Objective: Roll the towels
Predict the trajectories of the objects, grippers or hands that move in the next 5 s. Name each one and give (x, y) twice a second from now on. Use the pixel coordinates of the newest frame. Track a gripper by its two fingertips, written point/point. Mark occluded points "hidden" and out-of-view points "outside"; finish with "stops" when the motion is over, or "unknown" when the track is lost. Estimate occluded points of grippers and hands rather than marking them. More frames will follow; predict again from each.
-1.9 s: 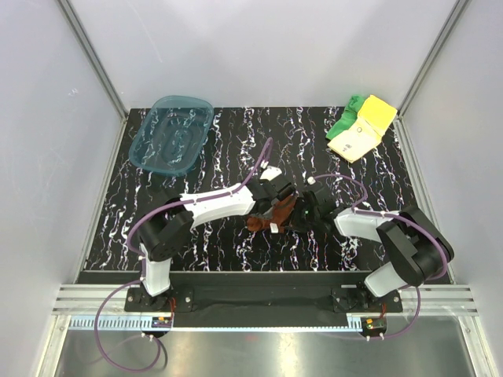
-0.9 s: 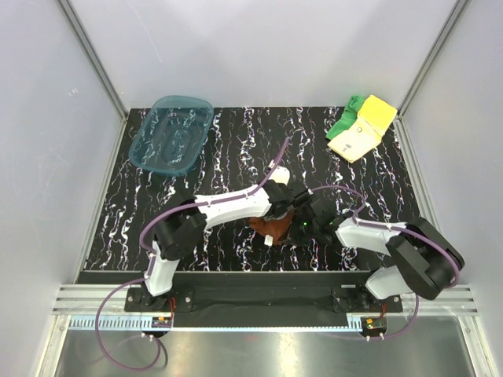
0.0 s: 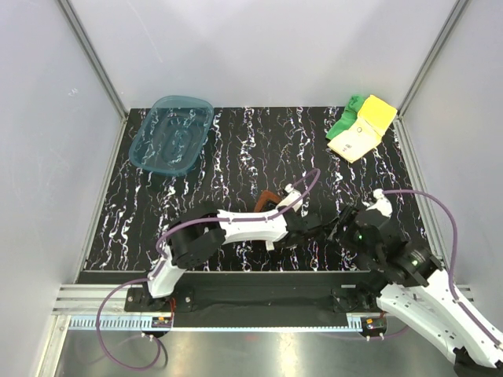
brown towel: (270, 218) (270, 218) (270, 218) (270, 221) (272, 222) (275, 222) (278, 223) (284, 224) (293, 227) stops
robot's left gripper: (255, 219)/(267, 224) (256, 216)/(280, 225) (201, 196)/(229, 195) (200, 209)/(226, 207) (207, 213)/(231, 211) (224, 211)/(247, 211) (231, 216)/(254, 217) (249, 213)/(272, 216) (267, 217)/(289, 222) (277, 225)/(297, 227) (262, 215)/(282, 214)
robot's right gripper: (322, 226)/(339, 235) (339, 204)/(357, 213) (294, 193)/(302, 197) (244, 194)/(250, 196) (256, 215)/(261, 217) (272, 215)/(277, 217) (280, 222)/(285, 224) (292, 225)/(298, 227) (302, 232)/(309, 235) stops

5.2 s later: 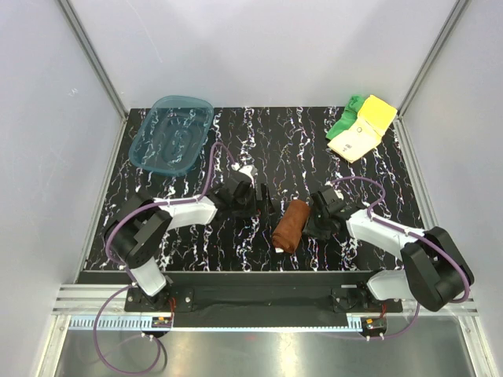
brown towel: (291, 226) (290, 226) (289, 225) (290, 225) (278, 213) (214, 142) (194, 93) (191, 99) (190, 120) stops
robot's left gripper: (254, 211)/(275, 210) (270, 212)/(287, 215) (282, 218)/(300, 224) (287, 221)/(298, 225) (282, 216)/(286, 217) (204, 135)/(208, 133) (194, 91)/(196, 87) (187, 130)/(187, 124) (173, 131)/(175, 112) (167, 120)/(175, 100) (176, 128)/(187, 111)
robot's right gripper: (302, 232)/(308, 234) (301, 231)/(307, 233) (300, 230)/(305, 233) (300, 230)/(306, 233) (296, 209)/(314, 217) (285, 200)/(304, 207) (291, 212)/(309, 220) (293, 220)/(311, 227) stops

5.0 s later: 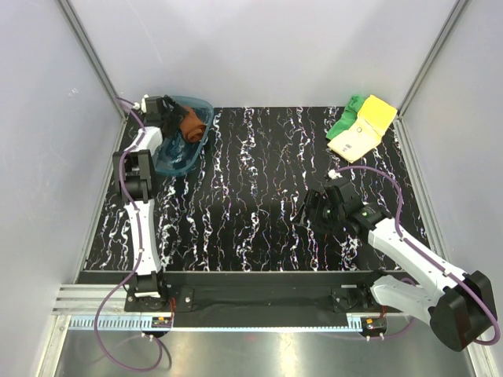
brown towel: (189, 123) (189, 125) (185, 131) (178, 138) (177, 145) (175, 147) (174, 147) (175, 147) (174, 144) (172, 139) (168, 135)
translucent blue plastic bin: (172, 136) (172, 136) (168, 144) (169, 151) stops
robot's left gripper: (176, 128)/(187, 111) (179, 123)/(183, 118) (168, 132)/(171, 128) (160, 138)/(162, 134) (154, 158)/(164, 138) (154, 150)/(166, 130) (158, 154)/(163, 147) (175, 165)/(178, 162) (188, 159)/(191, 156) (190, 144)/(192, 141) (179, 130)/(187, 118)
robot's right gripper: (293, 221)/(311, 228) (293, 224)/(312, 230) (293, 226)/(312, 233) (293, 227)/(312, 234) (293, 228)/(312, 234) (294, 229)/(312, 236) stops

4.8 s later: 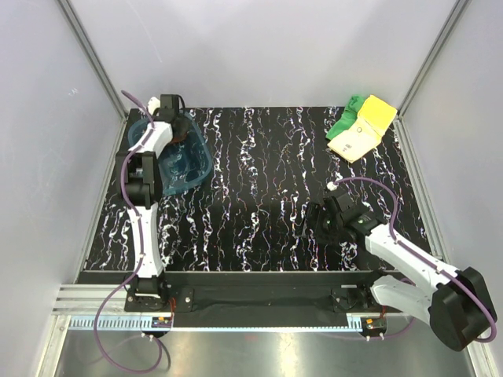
brown towel: (170, 135) (166, 135) (162, 134) (153, 134) (149, 134) stops
translucent blue plastic bin: (170, 152) (169, 152) (169, 152) (154, 150) (140, 149) stops
yellow towel: (364, 130) (364, 130) (364, 130) (364, 130) (364, 130) (364, 130) (364, 130) (363, 130) (363, 130) (358, 131) (315, 126)
robot's left gripper: (182, 132)/(187, 125) (174, 130)/(185, 114) (201, 119)/(213, 104) (218, 153)/(233, 141) (209, 160)/(224, 148) (230, 187)/(246, 179) (235, 189)/(250, 181) (237, 188)/(251, 180) (238, 187)/(253, 179) (239, 187)/(253, 180) (232, 198)/(248, 191)
robot's right gripper: (296, 233)/(315, 239) (297, 231)/(316, 237) (299, 228)/(318, 235) (300, 209)/(322, 217) (341, 160)/(356, 175) (351, 148)/(358, 156) (350, 152)/(356, 159) (347, 154)/(352, 160) (348, 156)/(349, 157) (346, 154)/(346, 154) (321, 97)/(321, 97)

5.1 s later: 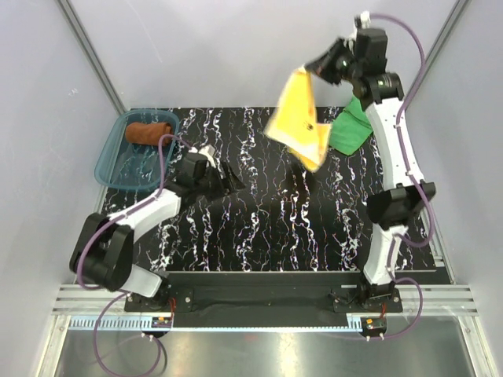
yellow towel: (299, 124) (256, 149) (269, 170) (282, 190) (290, 202) (290, 202) (290, 202) (288, 205) (281, 212) (278, 217) (278, 217)
robot's left gripper: (229, 193)/(245, 187) (195, 193)/(217, 186) (211, 209)/(232, 201) (243, 151)/(264, 147) (235, 159)/(255, 157) (242, 159)/(254, 157) (244, 159)/(256, 157) (243, 159)/(255, 157) (222, 172)/(235, 168) (213, 181)/(227, 176) (220, 229)/(237, 225)
robot's right gripper: (307, 66)/(307, 66) (306, 131)/(306, 131) (305, 226)/(305, 226) (312, 253)/(316, 256) (307, 225)/(321, 234) (280, 197)/(295, 202) (283, 204)/(293, 205) (286, 207)/(286, 207) (256, 231)/(263, 230) (248, 246)/(265, 240) (289, 175)/(308, 179)

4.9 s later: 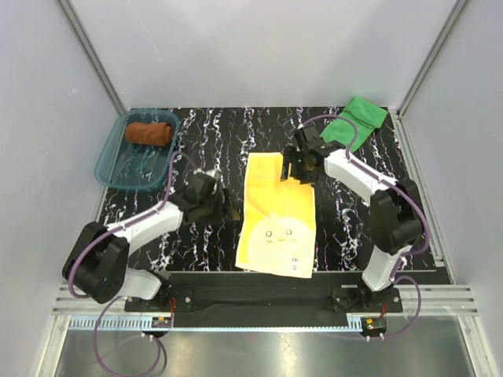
yellow towel: (278, 217) (278, 217) (279, 217) (277, 211) (265, 209) (262, 209) (271, 208) (291, 207) stops
robot's left gripper: (222, 220)/(238, 216) (233, 239)/(248, 236) (252, 249)/(252, 249) (242, 219)/(242, 219) (198, 200)/(216, 198) (201, 218)/(218, 215) (219, 227)/(229, 225) (225, 221)/(235, 219) (218, 223)/(235, 220) (221, 248)/(234, 246) (243, 251)/(248, 249)
robot's right gripper: (283, 179)/(301, 182) (303, 176)/(317, 183) (301, 178)/(301, 179) (329, 180)/(333, 182) (316, 197)/(338, 209) (314, 189)/(328, 201) (325, 197)/(325, 197) (336, 183)/(362, 192) (333, 196)/(357, 207) (340, 200)/(358, 217) (339, 197)/(356, 214)

